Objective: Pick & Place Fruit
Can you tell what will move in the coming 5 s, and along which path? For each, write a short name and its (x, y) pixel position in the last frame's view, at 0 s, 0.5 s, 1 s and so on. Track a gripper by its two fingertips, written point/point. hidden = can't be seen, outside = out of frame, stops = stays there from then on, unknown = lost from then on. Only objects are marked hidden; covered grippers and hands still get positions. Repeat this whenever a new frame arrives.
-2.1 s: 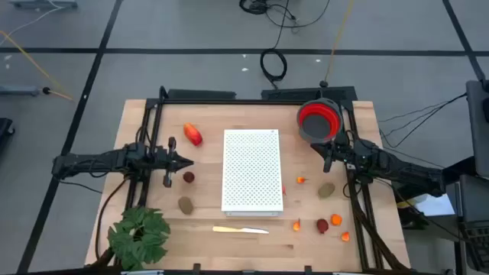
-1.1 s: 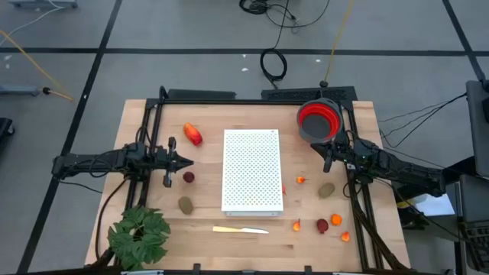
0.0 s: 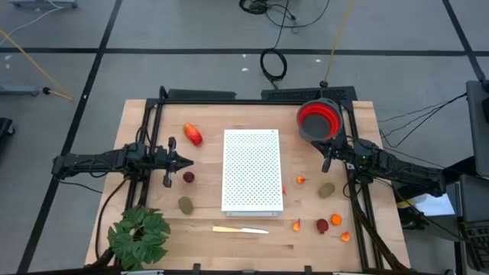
robot's right gripper: (311, 143)/(311, 143) (311, 141)/(311, 141) (316, 132)/(316, 132) (324, 117)/(324, 117) (328, 112)/(328, 112) (338, 125)/(338, 125) (336, 124)/(340, 123) (336, 123)/(347, 123) (333, 128)/(343, 130) (331, 127)/(341, 128) (335, 120)/(344, 122)

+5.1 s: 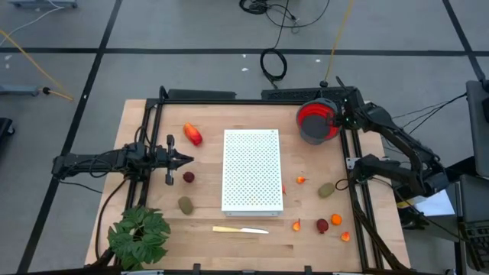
red and gray colander: (318, 121) (317, 121) (315, 121) (311, 112) (308, 102) (305, 113) (297, 111) (287, 107) (271, 113) (258, 125) (252, 142)
robot's right gripper: (335, 122)/(344, 123) (331, 125)/(339, 127) (334, 126)/(335, 126) (328, 111)/(329, 111) (324, 97)/(324, 97) (322, 98)/(322, 97) (318, 101)/(318, 100) (299, 103)/(299, 103) (285, 107)/(285, 107) (276, 121)/(276, 121) (271, 136)/(271, 136)

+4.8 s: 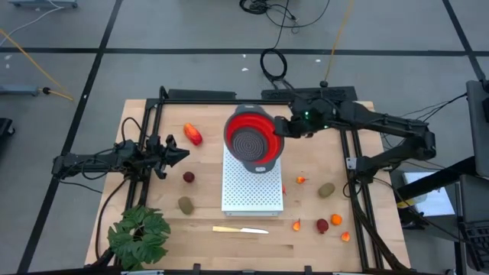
robot's right gripper: (274, 133)/(274, 133) (270, 141)/(270, 141) (271, 137)/(272, 137) (269, 136)/(270, 136) (268, 137)/(270, 137) (268, 137)/(270, 137) (266, 136)/(268, 136) (266, 135)/(269, 135) (264, 135)/(270, 134) (264, 132)/(271, 132) (276, 122)/(282, 119)

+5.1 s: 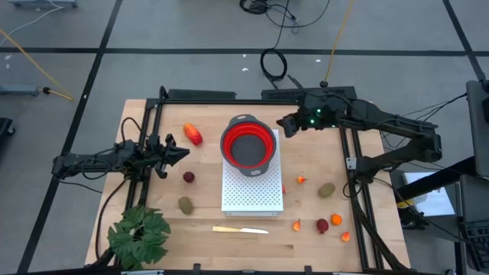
robot's left gripper: (190, 152)/(189, 152) (190, 151)/(189, 152) (191, 148)/(191, 149) (200, 146)/(200, 147) (204, 146)/(204, 147) (197, 141)/(197, 142) (196, 141)/(197, 141) (193, 131)/(193, 132) (201, 127)/(201, 127) (201, 126)/(201, 127) (203, 127)/(204, 135)
robot's right gripper: (278, 122)/(283, 118) (282, 135)/(287, 128) (285, 140)/(288, 135) (299, 138)/(299, 138) (309, 135)/(309, 135) (313, 143)/(313, 143) (313, 146)/(313, 146) stops

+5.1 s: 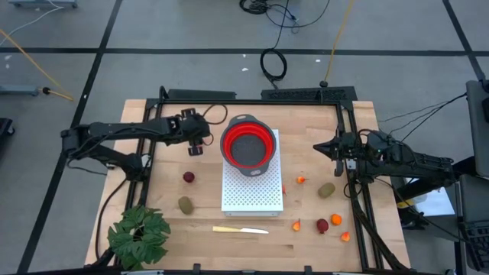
robot's left gripper: (201, 125)/(203, 134) (199, 128)/(197, 140) (196, 129)/(194, 139) (198, 124)/(196, 135) (199, 122)/(201, 133) (200, 122)/(203, 138) (201, 120)/(197, 135) (200, 130)/(195, 145) (197, 132)/(190, 146) (196, 129)/(189, 143) (196, 135)/(190, 148)

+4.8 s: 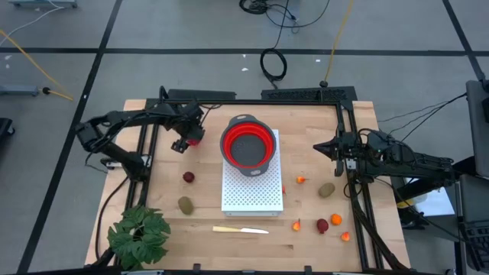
red-orange mango: (189, 136) (187, 138) (187, 138) (185, 135) (182, 131) (186, 122) (190, 112) (194, 102) (203, 103) (218, 111) (233, 118)
robot's left gripper: (196, 133)/(189, 146) (196, 135)/(190, 148) (195, 134)/(190, 148) (191, 133)/(188, 142) (183, 127)/(182, 137) (178, 116)/(182, 125) (184, 106)/(191, 112) (200, 96)/(202, 101) (210, 93)/(209, 99) (227, 106)/(228, 115) (243, 113)/(246, 124)

